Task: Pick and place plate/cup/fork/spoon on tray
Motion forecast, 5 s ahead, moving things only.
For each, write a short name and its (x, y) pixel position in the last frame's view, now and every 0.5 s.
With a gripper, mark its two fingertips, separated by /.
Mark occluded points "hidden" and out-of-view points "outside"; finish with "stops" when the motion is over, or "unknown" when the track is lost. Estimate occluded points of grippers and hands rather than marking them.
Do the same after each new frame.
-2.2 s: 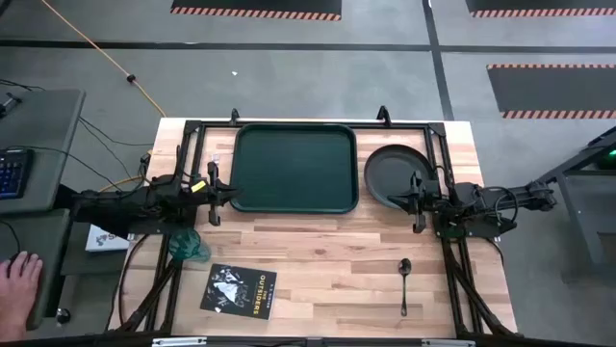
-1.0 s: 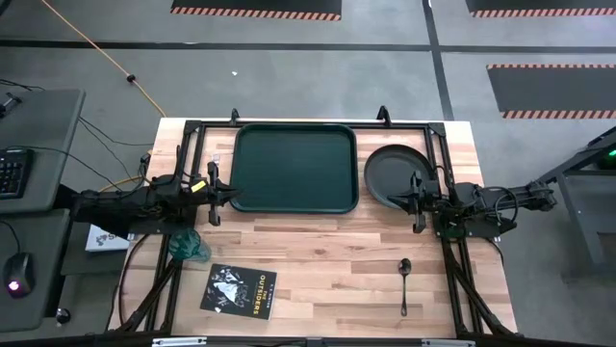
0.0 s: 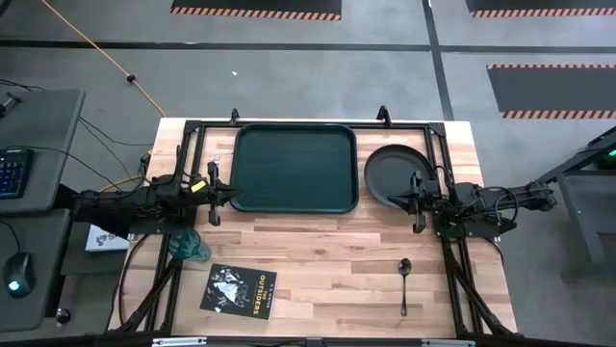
dark gray plate: (398, 176) (398, 176) (398, 176) (398, 176) (398, 176) (398, 176) (394, 172) (392, 169) (392, 167) (397, 148) (370, 137)
robot's right gripper: (387, 198)/(387, 198) (405, 168)/(405, 167) (429, 130)/(429, 131) (417, 152)/(430, 155) (426, 169)/(440, 172) (423, 175)/(437, 178) (413, 171)/(427, 173) (411, 170)/(425, 171) (420, 170)/(421, 170) (433, 158)/(434, 158) (411, 130)/(411, 130)

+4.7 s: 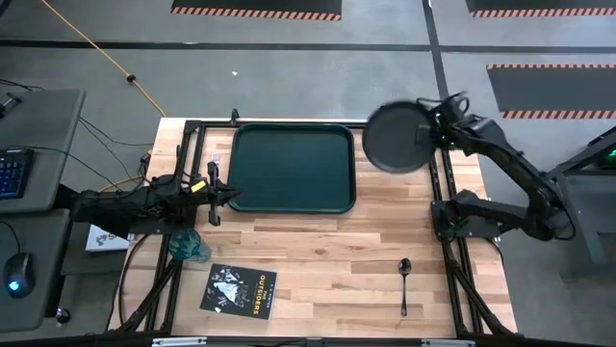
dark gray plate: (400, 137) (350, 138) (339, 147) (327, 157) (316, 167) stops
robot's left gripper: (243, 190)/(244, 190) (243, 190)/(244, 190) (243, 190)/(244, 190) (244, 190)/(244, 190) (243, 190)/(244, 190) (243, 190)/(243, 190) (243, 189)/(243, 190) (225, 174)/(225, 174) (210, 141)/(210, 141) (254, 174)/(254, 174) (235, 203)/(234, 212)
robot's right gripper: (436, 140)/(436, 140) (383, 143)/(383, 143) (350, 165)/(350, 165) (347, 167)/(347, 167) (348, 167)/(354, 168) (369, 148)/(380, 147) (373, 152)/(382, 148) (372, 146)/(379, 143) (371, 150)/(377, 147) stops

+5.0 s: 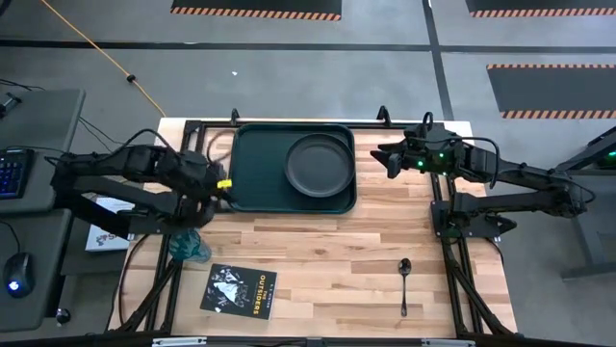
teal translucent cup: (190, 246) (190, 246) (192, 248) (194, 250) (207, 223) (228, 176) (249, 130) (246, 127) stops
robot's left gripper: (235, 203)/(234, 212) (204, 227)/(198, 241) (197, 227)/(190, 240) (197, 230)/(196, 231) (215, 217)/(215, 217) (245, 131)/(245, 131) (243, 119)/(243, 119) (233, 114)/(233, 114) (235, 115)/(235, 115) stops

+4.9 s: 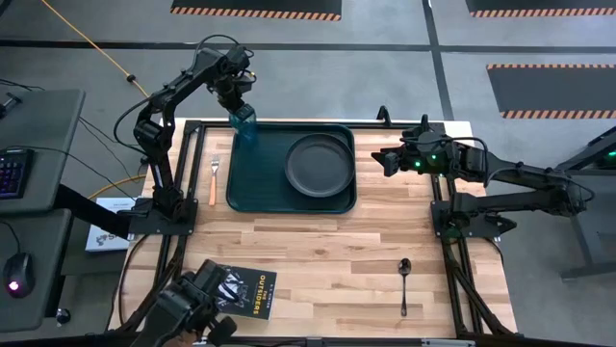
robot's left gripper: (235, 114)/(235, 114) (237, 114)/(239, 116) (234, 109)/(240, 114) (233, 81)/(241, 87) (231, 57)/(240, 61) (231, 57)/(240, 61) (228, 57)/(238, 61) (229, 57)/(238, 61) (229, 58)/(239, 62) (232, 59)/(242, 63) (235, 55)/(244, 59)

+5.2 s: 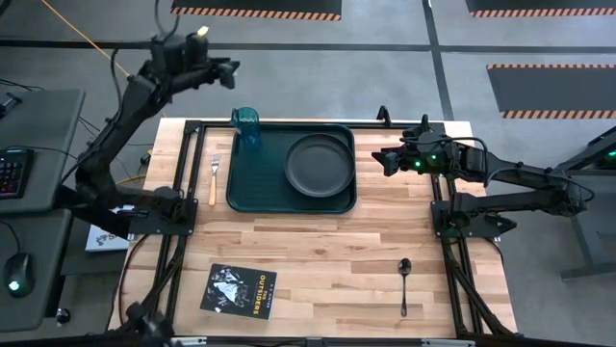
fork with wooden handle: (214, 179) (214, 179) (214, 179) (214, 179) (214, 178) (216, 173) (217, 169) (237, 178) (245, 175) stops
robot's left gripper: (230, 60)/(239, 63) (205, 126)/(215, 126) (209, 153)/(218, 153) (211, 174)/(220, 173) (209, 183)/(218, 182) (212, 182)/(214, 182) (210, 173)/(212, 173) (239, 180)/(241, 180) (240, 174)/(242, 174) (241, 179)/(244, 180) (241, 179)/(245, 179)

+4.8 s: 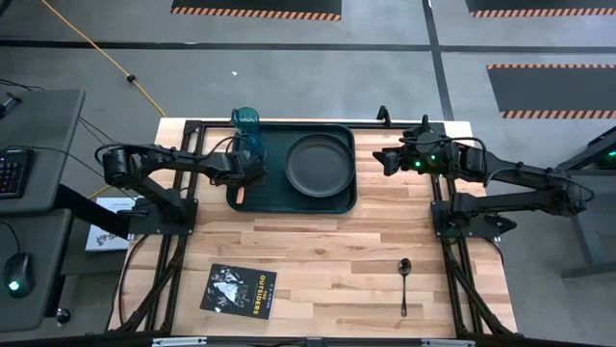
black spoon: (404, 284) (404, 284) (404, 284) (404, 284) (404, 284) (404, 284) (402, 284) (394, 274) (363, 248) (319, 217) (275, 186)
robot's left gripper: (241, 179)/(244, 179) (239, 179)/(247, 179) (236, 175)/(247, 176) (260, 157)/(261, 162) (244, 138)/(242, 144) (245, 138)/(242, 144) (245, 138)/(242, 144) (245, 138)/(242, 144) (244, 136)/(242, 142) (239, 125)/(237, 131) (234, 119)/(230, 125)
robot's right gripper: (374, 153)/(382, 151) (374, 153)/(382, 151) (374, 153)/(382, 151) (368, 161)/(374, 160) (394, 247)/(406, 247) (398, 283)/(412, 284) (400, 278)/(407, 279) (398, 270)/(398, 270) (368, 243)/(368, 243) (303, 192)/(303, 192) (267, 176)/(267, 176)

